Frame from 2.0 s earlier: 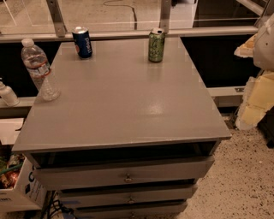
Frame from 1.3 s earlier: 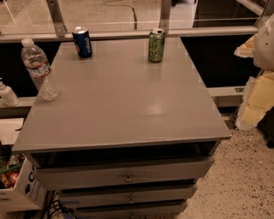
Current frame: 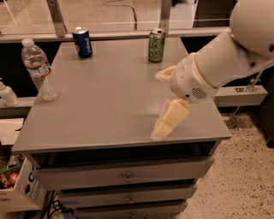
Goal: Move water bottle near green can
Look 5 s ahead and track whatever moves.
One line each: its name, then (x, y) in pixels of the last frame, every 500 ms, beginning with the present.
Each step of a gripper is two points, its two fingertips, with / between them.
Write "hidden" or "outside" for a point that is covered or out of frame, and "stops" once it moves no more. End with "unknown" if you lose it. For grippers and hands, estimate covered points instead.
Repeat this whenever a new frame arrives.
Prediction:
robot gripper: (156, 137)/(157, 76) (147, 136)/(152, 75) (138, 134)/(146, 75) (125, 130)/(136, 72) (101, 119)/(116, 65) (82, 113)/(98, 62) (65, 109)/(82, 61) (50, 109)/(68, 61) (38, 106)/(57, 59) (28, 102)/(48, 58) (23, 95)/(41, 60)

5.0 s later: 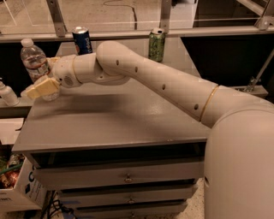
clear plastic water bottle: (40, 71) (33, 74) (41, 72) (60, 69) (90, 63) (123, 65) (143, 67) (156, 57) (170, 47) (177, 38) (179, 32)
robot gripper: (23, 95)/(41, 60) (21, 86)/(32, 69) (30, 82)/(40, 67) (49, 77)/(57, 63) (79, 72)/(87, 59) (113, 73)/(121, 61) (132, 76)/(140, 63) (145, 65)/(154, 53) (158, 54)/(167, 43) (165, 44)/(175, 35) (169, 39)/(178, 30)

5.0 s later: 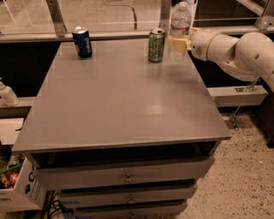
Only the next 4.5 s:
clear plastic water bottle: (179, 32) (180, 36) (179, 41) (177, 42) (176, 42) stops
robot gripper: (169, 39)/(178, 30) (169, 42)/(179, 33) (168, 46)/(177, 38) (167, 47)/(176, 39) (166, 47)/(175, 39) (164, 48)/(175, 38) (157, 51)/(176, 35) (160, 53)/(183, 33) (171, 53)/(197, 35) (179, 53)/(207, 36)

